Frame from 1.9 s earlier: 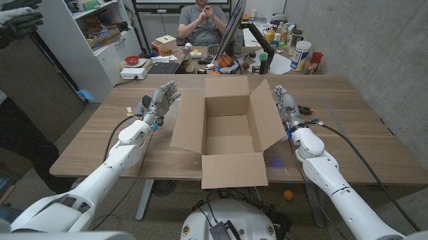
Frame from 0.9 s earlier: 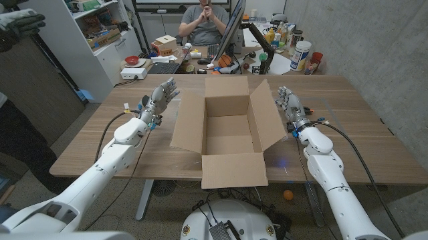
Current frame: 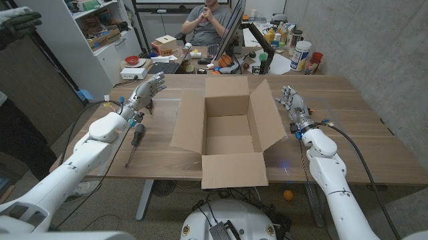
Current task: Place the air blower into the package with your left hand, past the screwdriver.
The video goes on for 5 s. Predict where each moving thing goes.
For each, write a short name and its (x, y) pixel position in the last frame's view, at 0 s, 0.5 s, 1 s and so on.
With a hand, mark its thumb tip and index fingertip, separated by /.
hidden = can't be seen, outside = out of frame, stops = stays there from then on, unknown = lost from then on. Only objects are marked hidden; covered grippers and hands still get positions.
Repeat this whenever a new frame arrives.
left robot hand: (166, 87)/(163, 73) (158, 79)/(157, 67) (150, 71)/(152, 62) (148, 65)/(150, 57) (150, 62)/(149, 53) (146, 62)/(147, 50) (130, 67)/(140, 49) (124, 71)/(138, 49) (126, 74)/(139, 50) (128, 77)/(140, 51) (133, 80)/(144, 53)
right robot hand: (276, 99)/(284, 87) (275, 99)/(283, 86) (274, 98)/(281, 84) (273, 96)/(281, 83) (273, 94)/(281, 82) (273, 93)/(281, 81) (272, 93)/(280, 80) (272, 92)/(280, 80) (272, 92)/(279, 79) (272, 91)/(278, 79) (270, 87)/(276, 74)

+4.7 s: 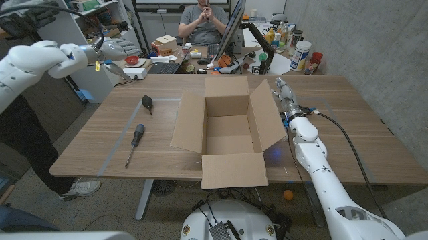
left robot hand: (129, 78)/(140, 51) (136, 82)/(148, 55) (143, 87)/(156, 62) (142, 93)/(160, 72) (136, 98)/(157, 79) (133, 101)/(155, 83) (134, 103)/(156, 85) (136, 104)/(157, 86) (137, 106)/(158, 88) (138, 109)/(158, 91) (140, 112)/(160, 94)
right robot hand: (272, 91)/(278, 79) (270, 85)/(274, 73) (269, 82)/(273, 71) (269, 83)/(273, 71) (270, 84)/(274, 72) (270, 85)/(274, 73) stops

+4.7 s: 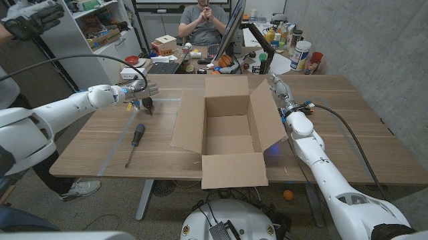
black rubber air blower: (148, 103) (148, 103) (149, 104) (148, 103) (148, 102) (146, 94) (145, 85) (145, 78) (146, 72) (148, 66) (150, 60)
left robot hand: (138, 110)/(158, 93) (140, 113)/(161, 95) (141, 112)/(154, 104) (141, 111)/(151, 105) (142, 109)/(150, 105) (140, 101)/(149, 96) (139, 91)/(147, 85) (141, 84)/(149, 76) (142, 78)/(151, 67) (145, 71)/(151, 63) (149, 64)/(152, 56)

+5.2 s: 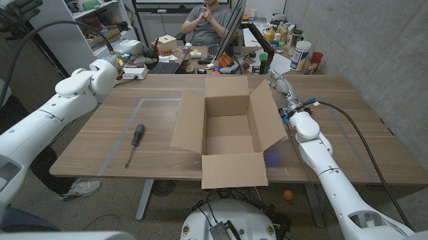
black rubber air blower: (151, 58) (162, 56) (173, 55) (182, 55) (192, 56) (200, 60) (210, 66) (221, 76) (227, 85) (230, 93) (229, 102)
left robot hand: (150, 61)/(152, 53) (163, 59)/(164, 50) (174, 58)/(175, 49) (183, 58)/(184, 49) (193, 60)/(192, 50) (202, 64)/(201, 54) (212, 69)/(211, 59) (222, 79)/(223, 70) (227, 88)/(231, 80) (228, 98)/(235, 91) (226, 106)/(234, 101)

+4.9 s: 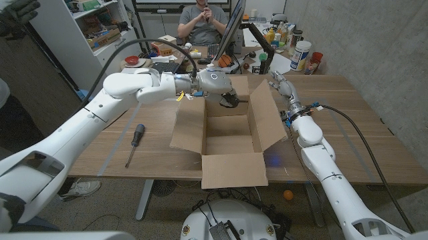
black rubber air blower: (230, 101) (226, 109) (225, 114) (224, 118) (224, 123) (226, 127) (229, 133) stops
left robot hand: (227, 105)/(235, 99) (222, 113)/(231, 110) (221, 117)/(230, 115) (220, 122)/(228, 120) (220, 127)/(228, 124) (222, 133)/(233, 122) (227, 137)/(237, 119) (227, 135)/(236, 117) (230, 130)/(234, 110) (232, 124)/(235, 103) (234, 117)/(236, 96)

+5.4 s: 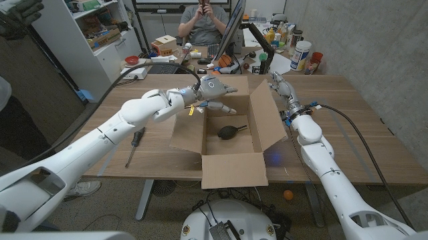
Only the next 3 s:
left robot hand: (235, 112)/(237, 90) (237, 101)/(233, 80) (236, 91)/(229, 71) (235, 82)/(226, 60) (235, 73)/(225, 51) (234, 64)/(222, 43) (227, 57)/(216, 36)

